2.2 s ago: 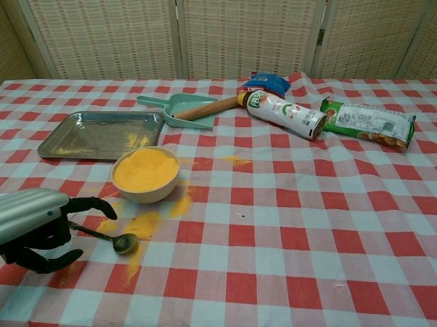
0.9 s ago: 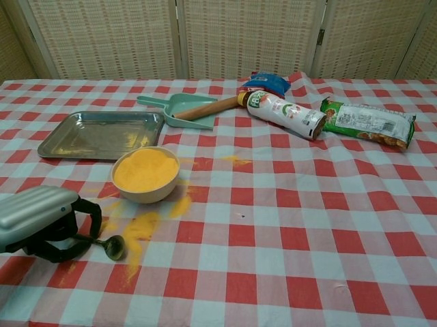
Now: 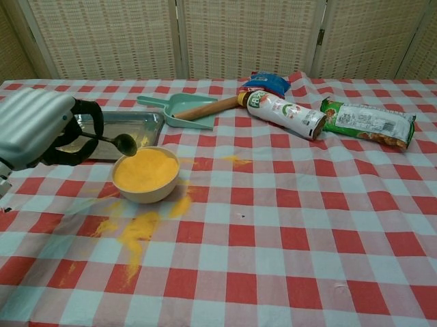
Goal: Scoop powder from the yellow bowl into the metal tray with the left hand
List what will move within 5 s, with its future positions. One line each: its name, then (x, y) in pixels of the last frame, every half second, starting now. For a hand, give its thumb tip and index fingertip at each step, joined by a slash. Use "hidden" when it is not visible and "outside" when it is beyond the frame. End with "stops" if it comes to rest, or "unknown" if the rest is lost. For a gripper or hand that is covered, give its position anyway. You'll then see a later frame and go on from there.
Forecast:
dark metal spoon: (106, 139) (140, 148) (149, 160) (145, 162) (143, 160) stops
left robot hand: (95, 141)/(99, 136) (130, 146)/(136, 140) (140, 157)/(147, 151) (137, 158)/(144, 153) (131, 151)/(141, 141) (123, 149)/(141, 124) (115, 145)/(138, 117) (108, 136)/(124, 129) (102, 139)/(111, 137) (106, 141)/(112, 140) (112, 144)/(117, 143)

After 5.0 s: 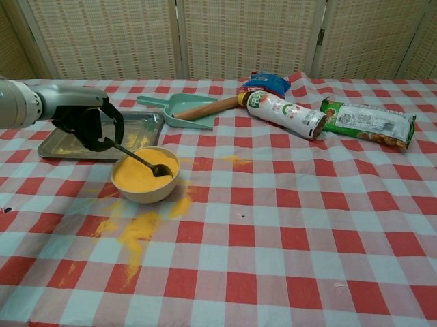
dark metal spoon: (141, 159) (140, 160) (140, 152) (143, 129) (143, 130) (136, 146) (128, 151) (132, 139) (128, 145) (116, 151) (103, 159)
left robot hand: (112, 144)/(117, 143) (110, 144)/(114, 143) (109, 136)/(112, 135) (110, 114)/(113, 111) (110, 116)/(113, 113) (106, 132)/(109, 129) (95, 137)/(99, 134) (99, 125)/(103, 123) (98, 132)/(101, 129) (85, 136)/(89, 133) (68, 144)/(72, 141)

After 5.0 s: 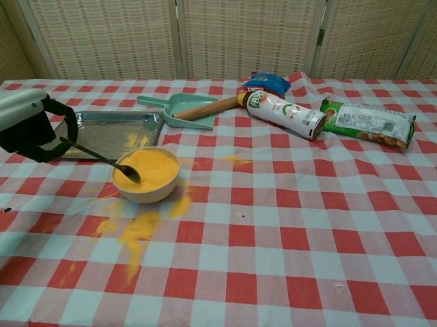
dark metal spoon: (103, 159) (111, 158) (117, 150) (119, 155) (120, 159) (126, 138) (132, 149) (129, 141) (125, 127) (120, 102) (119, 129)
left robot hand: (68, 144)/(72, 141) (78, 146)/(82, 143) (84, 139)/(88, 136) (86, 145)/(89, 141) (88, 151)/(91, 148) (94, 131)/(97, 128) (99, 144)/(103, 140) (94, 136)/(98, 133) (87, 121)/(90, 118) (88, 99)/(91, 95) (95, 123)/(99, 99)

